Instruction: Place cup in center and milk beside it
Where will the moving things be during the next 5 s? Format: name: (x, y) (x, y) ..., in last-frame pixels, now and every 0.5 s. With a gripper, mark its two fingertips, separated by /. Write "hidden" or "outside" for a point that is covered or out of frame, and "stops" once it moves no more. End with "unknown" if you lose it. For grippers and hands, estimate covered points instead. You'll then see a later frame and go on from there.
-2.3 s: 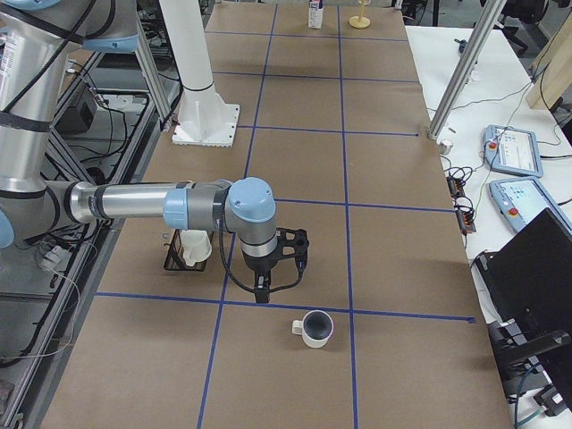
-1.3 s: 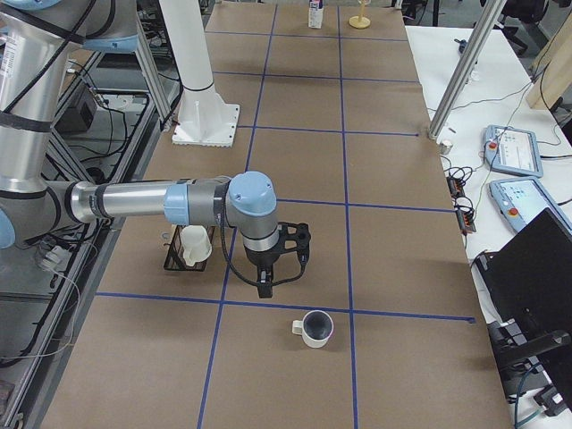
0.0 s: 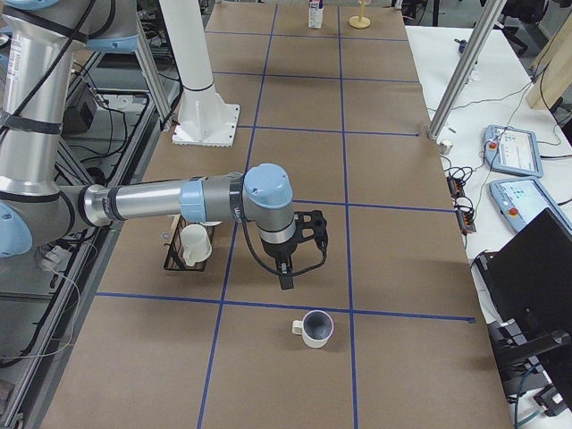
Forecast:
white mug with dark interior: (315, 329) (315, 329) (315, 329) (315, 329) (315, 329) (323, 318) (333, 288) (345, 216) (348, 161) (331, 136) (316, 114)
robot's right gripper: (284, 255)/(289, 286) (288, 268)/(291, 300) (315, 286)/(320, 313) (319, 300)/(323, 319) (315, 313)/(317, 323) (317, 314)/(318, 315) (334, 274)/(335, 275) (352, 198)/(352, 199) (346, 140)/(346, 141) (325, 112)/(325, 113) (317, 104)/(317, 104)

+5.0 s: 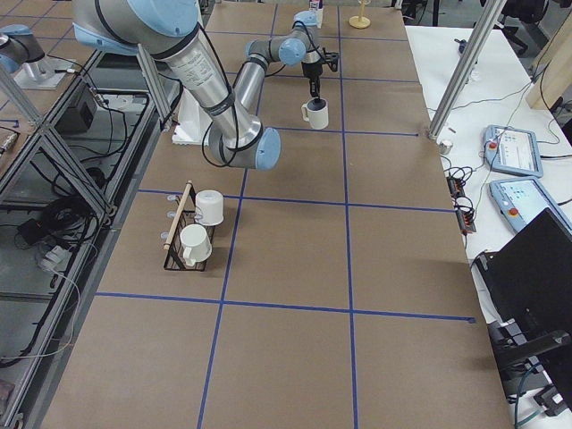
white mug with dark interior: (316, 114) (310, 115) (303, 116) stops
robot's right gripper: (317, 104)/(317, 104) (309, 103)/(309, 104) (303, 106)/(303, 106) (306, 108)/(305, 109) (313, 97)/(313, 105) (339, 76)/(340, 91) (374, 133)/(383, 152) (357, 225)/(370, 250) (329, 273)/(341, 302) (327, 276)/(339, 305) (327, 277)/(339, 306)

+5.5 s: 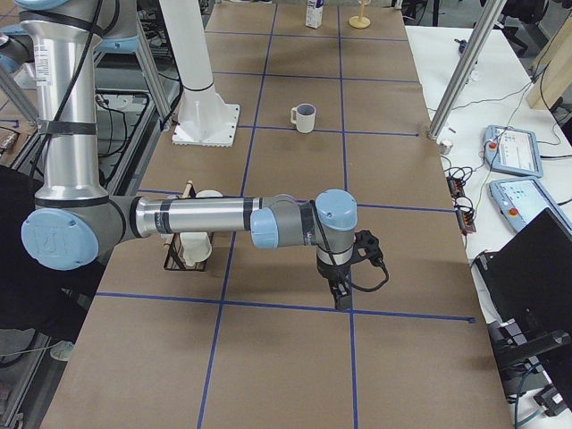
blue and white milk carton: (314, 12) (314, 12) (314, 12) (314, 12) (317, 11) (322, 9) (326, 12) (330, 25) (324, 49) (318, 71) (312, 82)
robot's left gripper: outside outside outside/(316, 1) outside/(317, 3) (321, 0)/(318, 3) outside outside (336, 12)/(335, 14) (335, 34)/(335, 36) (322, 62)/(322, 66) (315, 77)/(315, 82)
robot's right gripper: (327, 278)/(339, 307) (327, 280)/(339, 309) (326, 281)/(338, 311) (326, 282)/(338, 312) (326, 283)/(338, 312) (326, 283)/(338, 313) (322, 287)/(333, 317) (316, 293)/(326, 323) stops

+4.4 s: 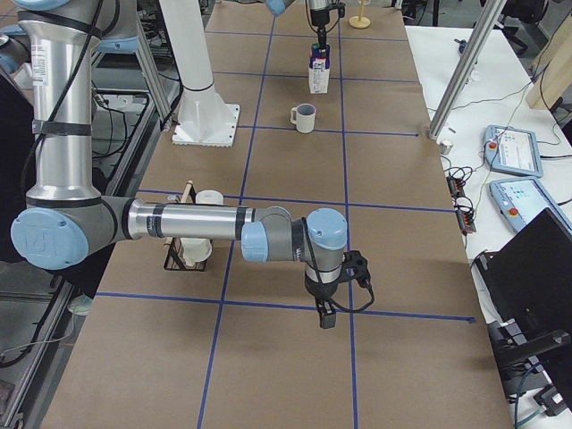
blue and white milk carton: (319, 69) (313, 80) (306, 91) stops
robot's left gripper: (325, 56)/(326, 60) (315, 76)/(315, 81) (312, 81)/(312, 86) (312, 73)/(311, 82) (324, 49)/(324, 58) (342, 13)/(337, 23) outside outside outside stops
robot's right gripper: (314, 295)/(324, 325) (314, 295)/(324, 326) (315, 295)/(325, 326) (316, 294)/(325, 325) (316, 294)/(324, 325) (311, 296)/(319, 327) (305, 301)/(311, 332) (302, 296)/(307, 328) (302, 282)/(307, 314) (297, 275)/(302, 306) (295, 275)/(299, 306)

